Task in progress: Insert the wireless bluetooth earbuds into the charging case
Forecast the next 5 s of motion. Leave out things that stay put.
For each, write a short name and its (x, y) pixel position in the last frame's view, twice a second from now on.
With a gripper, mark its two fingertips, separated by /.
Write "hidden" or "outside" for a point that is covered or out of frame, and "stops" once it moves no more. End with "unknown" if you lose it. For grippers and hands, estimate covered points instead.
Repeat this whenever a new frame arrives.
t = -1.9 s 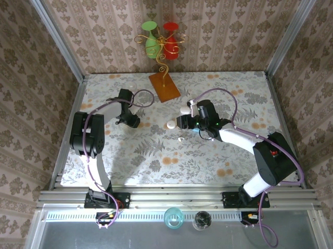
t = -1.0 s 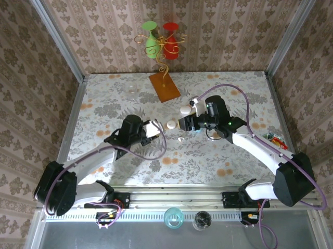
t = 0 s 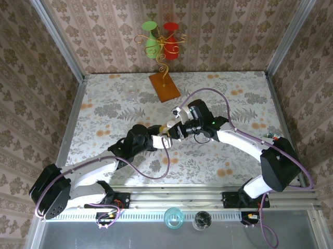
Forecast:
robot's left gripper: (163, 129)/(165, 136) (158, 123)/(166, 141) (165, 128)/(170, 141) (170, 130)/(172, 140) (171, 132)/(172, 136) (171, 131)/(171, 134) (170, 132)/(171, 136) (165, 129)/(166, 132) (164, 130)/(165, 134) stops
robot's right gripper: (168, 133)/(170, 131) (173, 129)/(174, 127) (175, 131)/(176, 128) (174, 133)/(175, 130) (175, 133)/(175, 130) (174, 130)/(176, 120) (173, 122)/(178, 113) (183, 115)/(191, 108) (203, 119)/(212, 121) (179, 129)/(186, 127) (178, 135)/(183, 133)

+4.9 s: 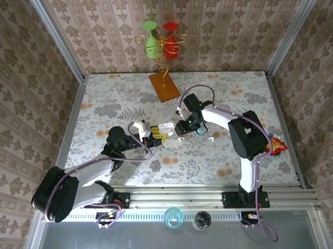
white charging case: (166, 129) (167, 130) (166, 130) (165, 130) (165, 130) (163, 130) (161, 129) stops
white earbud: (181, 139) (181, 139) (184, 140) (187, 140) hidden hidden hidden (198, 146) (198, 146) stops
robot's left gripper: (166, 132)/(167, 135) (166, 132)/(167, 135) (167, 132)/(167, 135) (165, 133)/(166, 136) (165, 133)/(166, 136) (164, 132)/(166, 135) (163, 131)/(164, 134) (159, 131)/(161, 134) stops
robot's right gripper: (177, 133)/(183, 131) (178, 137)/(182, 135) (180, 140)/(183, 139) (184, 138)/(187, 137) (190, 134)/(193, 133) (191, 135)/(195, 134) (198, 137)/(201, 136) (195, 139)/(199, 138) (189, 140)/(197, 138) (189, 141)/(197, 139) (190, 145)/(197, 144)

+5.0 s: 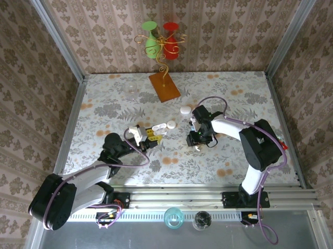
white earbud: (197, 148) (196, 151) (196, 154) (192, 140) (181, 137) (170, 135) (167, 134) (166, 134) (167, 134) (169, 133) (170, 133)
robot's right gripper: (190, 145)/(197, 144) (192, 149)/(199, 149) (195, 151)/(198, 151) (194, 137)/(197, 136) (182, 124)/(184, 122) (168, 125)/(170, 123) (165, 129)/(166, 126) (163, 131)/(165, 128) (163, 134)/(165, 129) (172, 130)/(179, 119) (206, 119)/(217, 120)

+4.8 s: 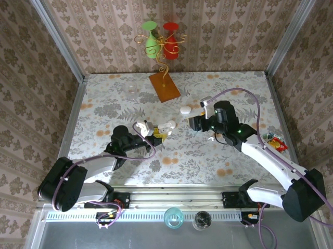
robot's right gripper: (190, 119)/(201, 114) (214, 129)/(223, 133) (207, 134)/(216, 136) (211, 139)/(220, 139) (214, 140)/(222, 140) (211, 139)/(218, 138) (214, 139)/(219, 137) (213, 139)/(218, 137) (212, 139)/(216, 138) (196, 125)/(199, 124) (181, 125)/(183, 122)

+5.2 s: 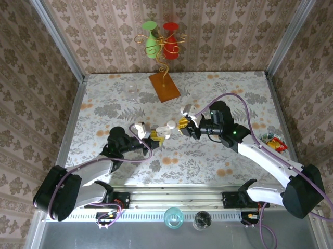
white charging case: (163, 131) (164, 133) (164, 133) (164, 133) (164, 130) (160, 123) (159, 123) (160, 124) (160, 126) (161, 129) (161, 131)
white earbud: (168, 136) (169, 139) (169, 139) (169, 138) (168, 135) (164, 127) hidden hidden hidden hidden hidden
white earbud: (180, 130) (169, 134) (168, 134) (165, 135) (162, 132) (158, 126) (158, 125) (158, 126) (158, 128) (158, 130) (159, 133)
robot's left gripper: (163, 135)/(164, 138) (165, 137)/(165, 140) (166, 137)/(166, 140) (166, 136)/(166, 139) (165, 135)/(166, 137) (160, 125)/(161, 127) (160, 126)/(161, 129) (160, 128)/(162, 131) (160, 129)/(162, 131) (162, 134)/(163, 136) (162, 134)/(163, 137)
robot's right gripper: (177, 127)/(179, 123) (170, 133)/(171, 129) (170, 133)/(170, 129) (170, 138)/(169, 131) (170, 136)/(170, 126) (169, 125)/(176, 117) (165, 121)/(170, 118) (163, 126)/(167, 123) (163, 127)/(166, 125) (165, 133)/(166, 130) (165, 138)/(166, 129)

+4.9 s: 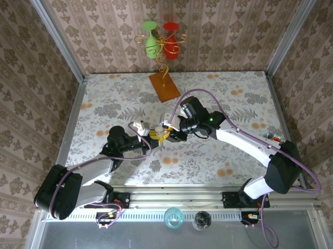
white charging case: (161, 131) (162, 130) (162, 130) (162, 130) (162, 130) (163, 131) (164, 131) (166, 130) (169, 125) (175, 118) (185, 119)
robot's left gripper: (162, 135)/(163, 137) (162, 133)/(163, 136) (161, 132)/(163, 135) (161, 132)/(162, 135) (162, 134)/(163, 137) (163, 133)/(164, 136) (163, 132)/(164, 134) (165, 132)/(166, 135) (166, 131)/(166, 135) (162, 123)/(167, 137) (161, 126)/(170, 142)
robot's right gripper: (165, 137)/(165, 131) (169, 129)/(174, 119) (166, 132)/(172, 123) (166, 133)/(172, 124) (166, 127)/(171, 119) (166, 130)/(169, 124) (168, 130)/(170, 123) (168, 133)/(169, 126) (169, 131)/(169, 129) (179, 115)/(180, 114) (188, 118)/(190, 118)

